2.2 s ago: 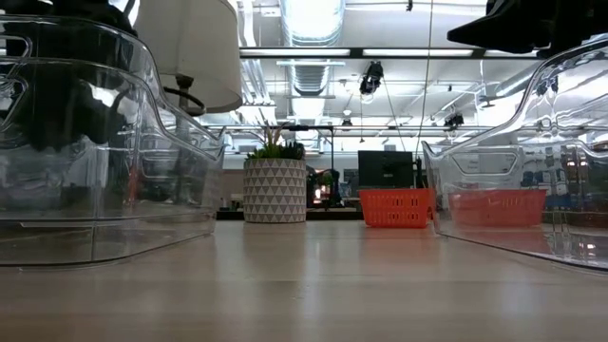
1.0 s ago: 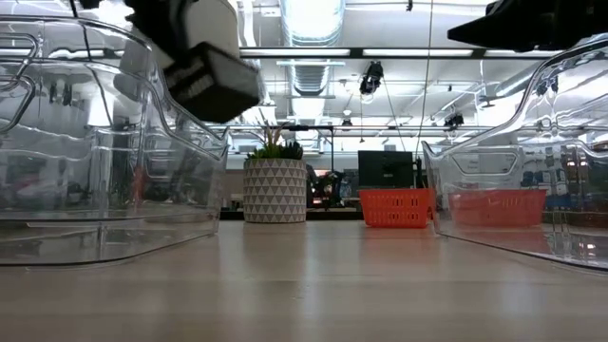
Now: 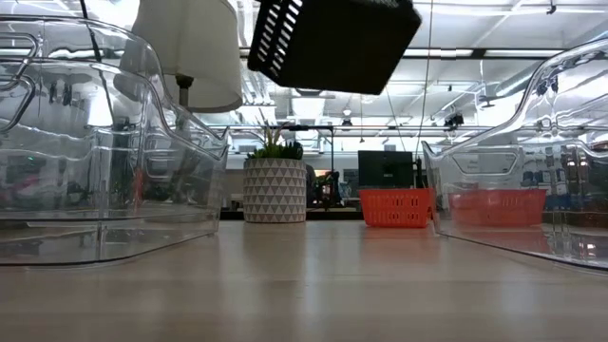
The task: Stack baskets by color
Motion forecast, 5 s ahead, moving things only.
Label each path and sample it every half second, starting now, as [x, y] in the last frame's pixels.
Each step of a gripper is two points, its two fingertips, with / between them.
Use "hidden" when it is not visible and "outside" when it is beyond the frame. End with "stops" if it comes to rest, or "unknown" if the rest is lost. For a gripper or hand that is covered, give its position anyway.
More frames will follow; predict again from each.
black slotted basket: [334, 38] [351, 14] [360, 0] [364, 0] [378, 23] [420, 55] [502, 60] [558, 44] hidden hidden hidden
robot's left gripper: [281, 0]/[281, 0] outside outside outside outside [283, 0]/[273, 5] outside/[285, 3] [292, 2]/[292, 7] stops
robot's right gripper: outside outside outside outside outside [446, 32]/[446, 32] [525, 35]/[525, 35] outside outside outside outside

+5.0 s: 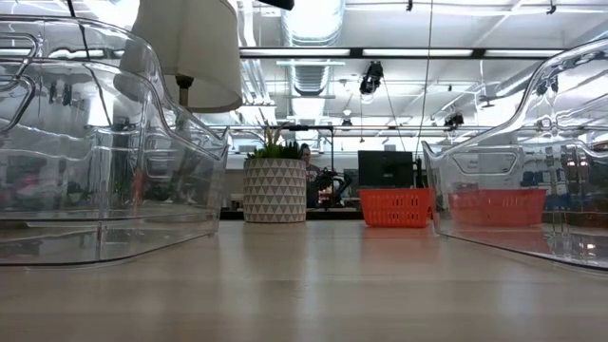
robot's left gripper: [294, 4]/[294, 8] [294, 4]/[294, 9] [294, 5]/[294, 9] [294, 6]/[294, 11] [293, 9]/[293, 14] [294, 9]/[293, 13] [294, 9]/[293, 13] [298, 11]/[292, 11] [285, 48]/[278, 48] [290, 41]/[284, 40] [301, 27]/[297, 24]
robot's right gripper: outside outside outside outside outside outside outside outside outside outside [516, 26]/[500, 35]

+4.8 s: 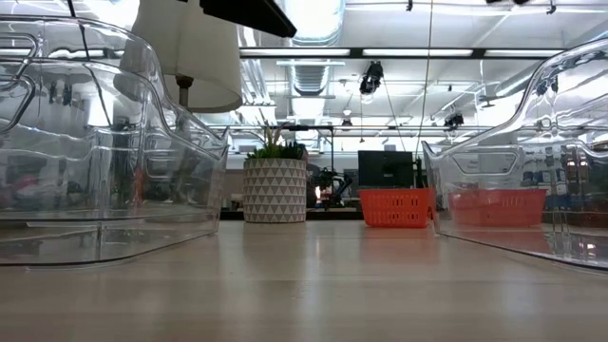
clear plastic bin: [556, 166] [556, 166] [556, 166] [556, 166] [556, 166] [544, 163] [512, 117] [466, 76] [407, 46] [329, 26] [312, 36]
robot's left gripper: [296, 34]/[291, 33] [308, 14]/[305, 10] [307, 2]/outside outside outside outside outside outside outside outside outside
robot's right gripper: [497, 2]/[491, 6] [585, 19]/[540, 48] outside/[593, 43] outside outside outside outside [529, 32]/[528, 32] outside outside outside

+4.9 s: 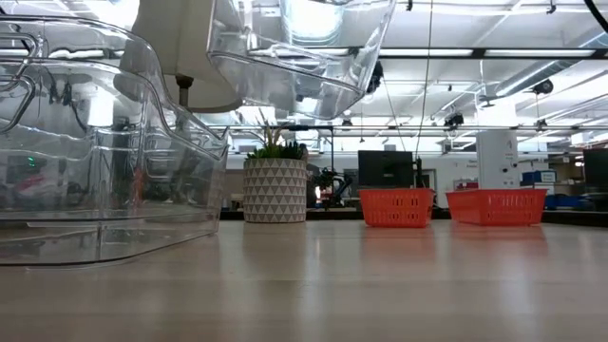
clear plastic bin: [301, 24] [355, 83] [386, 141] [402, 176] [402, 176] [402, 176] [402, 176] [402, 176] [402, 176] [402, 176] [417, 156]
robot's left gripper: outside outside outside outside outside outside [463, 75]/[491, 54] [446, 118]/[467, 109] [440, 132]/[460, 127] [444, 131]/[454, 128] [446, 118]/[446, 118]
robot's right gripper: outside [361, 26]/[361, 26] [414, 129]/[414, 129] [426, 95]/[414, 97] [454, 32]/[440, 36] outside/[437, 5] [466, 5]/[453, 12] [474, 29]/[462, 35] [477, 30]/[465, 36] [479, 31]/[466, 37] [480, 37]/[468, 42]

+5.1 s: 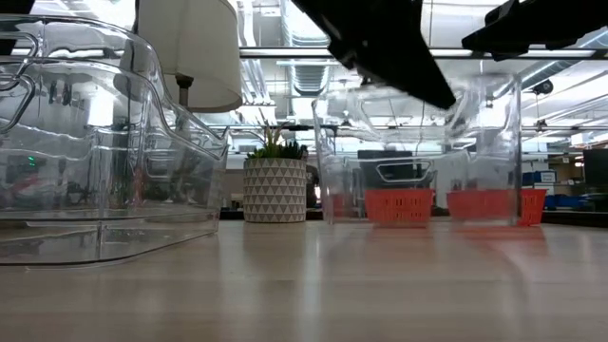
clear plastic bin: [420, 152] [380, 79] [318, 11] [225, 17] [140, 31] [119, 43] [115, 49] [109, 51] [98, 55] [95, 59] [95, 61]
robot's left gripper: [447, 101]/[447, 101] [404, 3]/[404, 3] outside outside outside outside outside outside outside outside outside
robot's right gripper: [480, 37]/[468, 42] [481, 36]/[469, 42] [490, 34]/[478, 41] [490, 38]/[478, 46] [491, 45]/[480, 53] stops

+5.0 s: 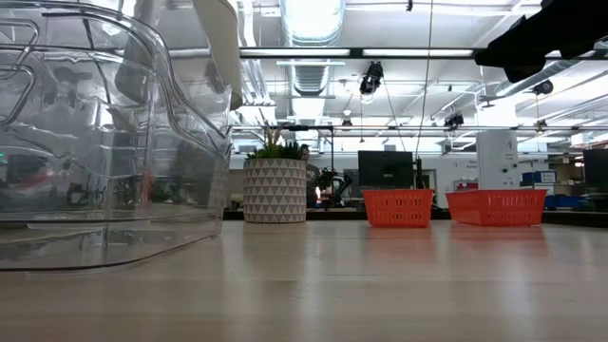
clear plastic bin: [95, 61] [94, 83] [93, 105] stops
red slotted basket: [398, 207] [398, 207] [398, 207] [398, 207] [398, 207] [398, 207] [398, 207] [398, 207] [397, 208] [393, 185] [387, 146]
robot's left gripper: outside outside outside outside outside outside [244, 8]/[241, 11] [245, 9]/[243, 12] [245, 1]/[243, 3] outside outside
robot's right gripper: [492, 47]/[480, 56] [493, 49]/[481, 58] [493, 50]/[481, 59] [493, 57]/[482, 65] [470, 65]/[464, 70] [425, 55]/[425, 57] [410, 102]/[411, 105] [412, 169]/[412, 165] [414, 196]/[414, 191] [408, 173]/[408, 173] [414, 128]/[413, 128]

